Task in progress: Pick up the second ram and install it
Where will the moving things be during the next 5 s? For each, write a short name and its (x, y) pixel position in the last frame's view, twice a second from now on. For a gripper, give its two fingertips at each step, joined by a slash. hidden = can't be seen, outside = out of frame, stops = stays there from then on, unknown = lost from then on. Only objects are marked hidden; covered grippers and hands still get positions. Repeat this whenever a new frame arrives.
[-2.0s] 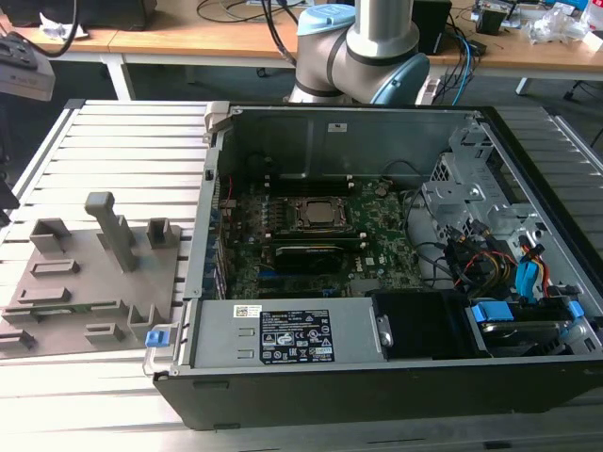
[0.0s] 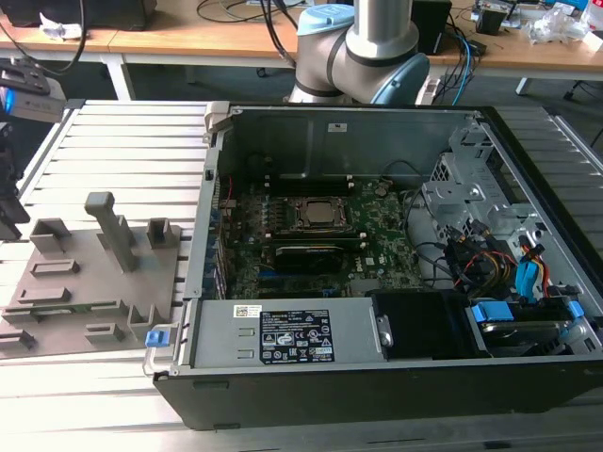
gripper: outside outside outside (2, 278)/outside (5, 281)/outside (8, 284)/(1, 301) (11, 287)/(5, 304) (15, 293)/(9, 310) (13, 308)/(6, 325) (14, 313)/(7, 330) (17, 315)/(10, 332)

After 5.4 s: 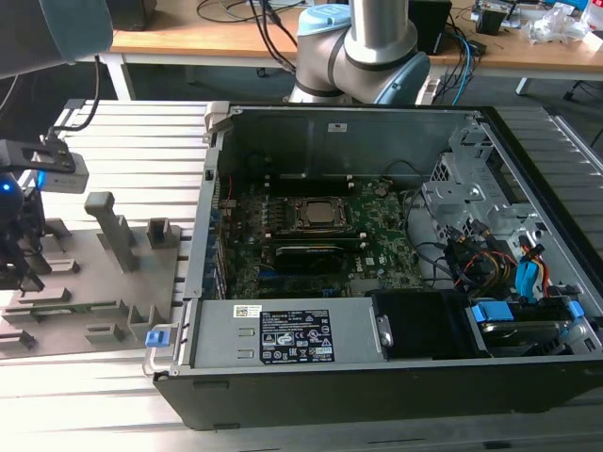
gripper: (20, 318)/(13, 335) (23, 320)/(16, 338) (27, 327)/(21, 344) (35, 332)/(30, 349) (39, 335)/(33, 352) (43, 338)/(37, 354) (47, 342)/(41, 358) (48, 344)/(43, 360) (47, 346)/(44, 357) stops

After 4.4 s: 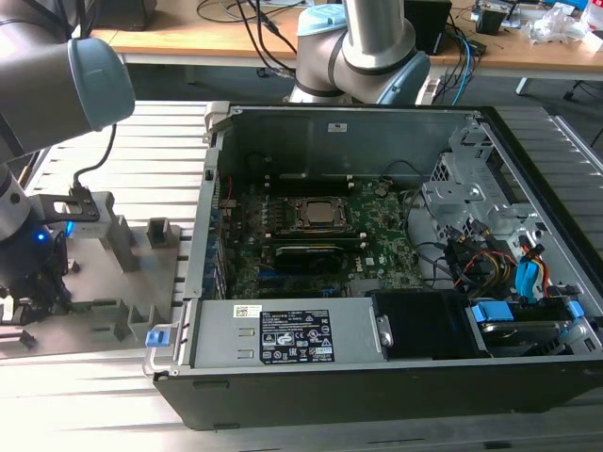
green RAM stick: (61, 309) (61, 308) (59, 307) (57, 305) (55, 303) (54, 302) (53, 300) (51, 299) (49, 296) (46, 292) (42, 287)
gripper: (46, 350)/(45, 353) (46, 349)/(45, 352) (46, 349)/(45, 352) (45, 348)/(44, 351) (40, 344)/(39, 347) (38, 343)/(38, 346) (38, 343)/(37, 346) (34, 340)/(33, 343) (32, 338)/(31, 341) (28, 335)/(27, 338) (24, 332)/(23, 335)

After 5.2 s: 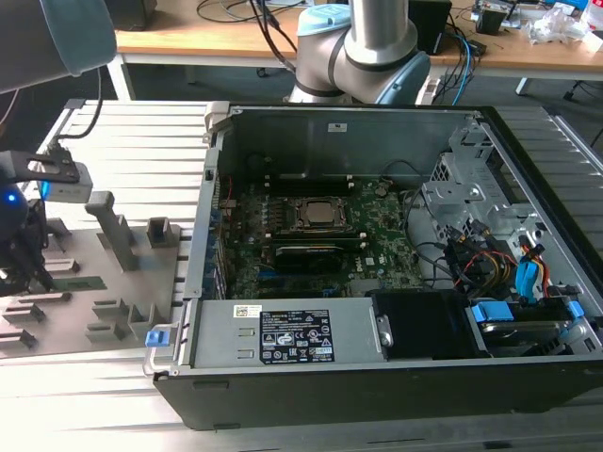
green RAM stick: (41, 285) (36, 280) (32, 275) (30, 272) (28, 269) (24, 265) (21, 261) (17, 256) (13, 250) (9, 244) (6, 237)
gripper: (21, 330)/(20, 333) (16, 326)/(15, 329) (11, 322)/(9, 325) (7, 319)/(6, 322) (4, 317)/(3, 320) outside outside outside outside outside outside

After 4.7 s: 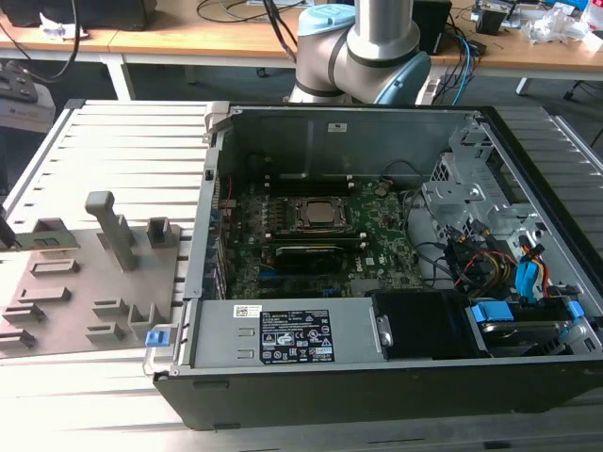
green RAM stick: (8, 241) (5, 235) (3, 229) (0, 223) (0, 215) (0, 207) (0, 199) (0, 178) (0, 156) (4, 154) (24, 154)

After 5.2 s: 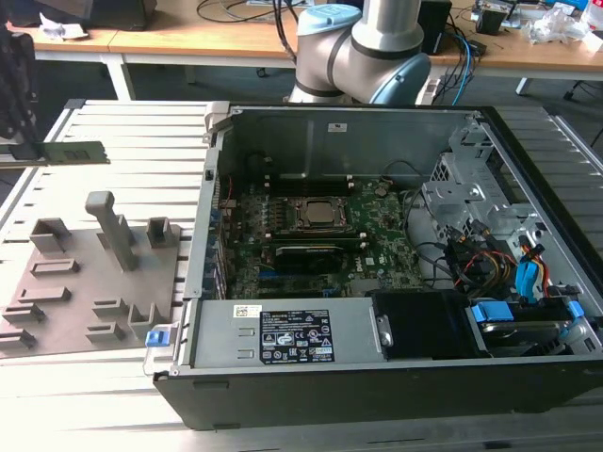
green RAM stick: (32, 154) (55, 154) (78, 154) (97, 153) (114, 153) (135, 154) (156, 154) (177, 154) (202, 154) (230, 154) (258, 154)
gripper: (2, 198)/(1, 201) (27, 197)/(26, 200) (45, 195)/(44, 198) (69, 194)/(67, 197) (86, 193)/(85, 196) (105, 192)/(104, 195) (129, 190)/(129, 193) (157, 188)/(157, 191) (187, 187)/(187, 189) (210, 185)/(210, 188) (240, 183)/(240, 186)

